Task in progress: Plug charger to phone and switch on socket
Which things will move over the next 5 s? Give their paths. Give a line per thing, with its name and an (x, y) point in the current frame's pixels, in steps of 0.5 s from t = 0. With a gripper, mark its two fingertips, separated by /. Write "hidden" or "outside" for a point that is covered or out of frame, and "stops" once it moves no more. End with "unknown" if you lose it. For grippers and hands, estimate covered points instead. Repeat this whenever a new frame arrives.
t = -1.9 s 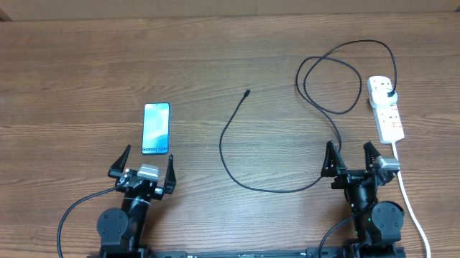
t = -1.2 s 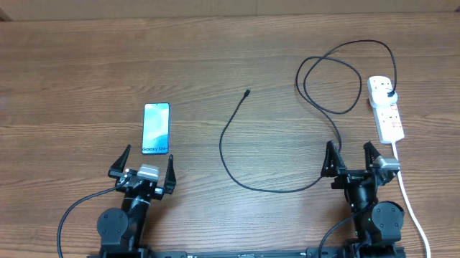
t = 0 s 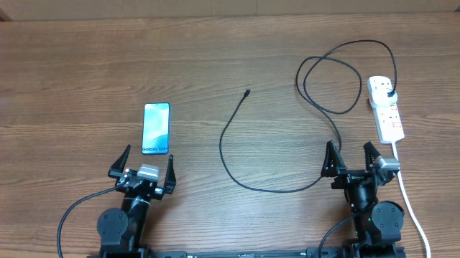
robot's left gripper: (131, 146)/(170, 156) (131, 146)/(170, 156) (130, 145)/(170, 155) (130, 145)/(169, 154) (130, 145)/(169, 154) (126, 141)/(167, 150) (124, 140)/(166, 149) (122, 140)/(165, 147) (118, 141)/(161, 145) stops

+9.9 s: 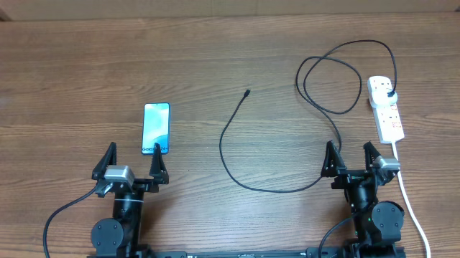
robot's left gripper: (116, 143)/(156, 144) (117, 144)/(157, 144) (118, 145)/(158, 145) (118, 145)/(157, 145) (112, 143)/(153, 143) (112, 144)/(153, 143) (113, 145)/(153, 144) (112, 128)/(154, 127) (113, 110)/(154, 108) (135, 119)/(171, 117) (135, 134)/(169, 131)

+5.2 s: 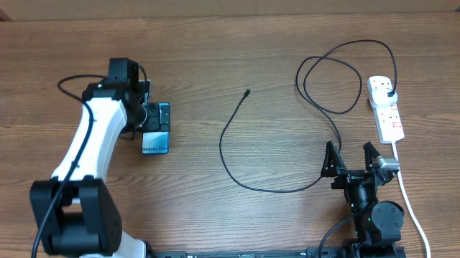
blue-screen smartphone: (156, 128) (156, 128) (156, 128) (156, 128) (156, 128) (156, 128) (156, 129) (156, 129) (159, 130) (168, 131) (174, 131)
robot's left gripper: (133, 128)/(167, 125) (132, 113)/(166, 111) (141, 121)/(173, 120) (143, 125)/(174, 125) (144, 128)/(174, 127) (145, 126)/(173, 125) (145, 127)/(173, 126) (145, 127)/(173, 127) (148, 130)/(174, 130) (159, 131)/(186, 130) (161, 131)/(188, 131)

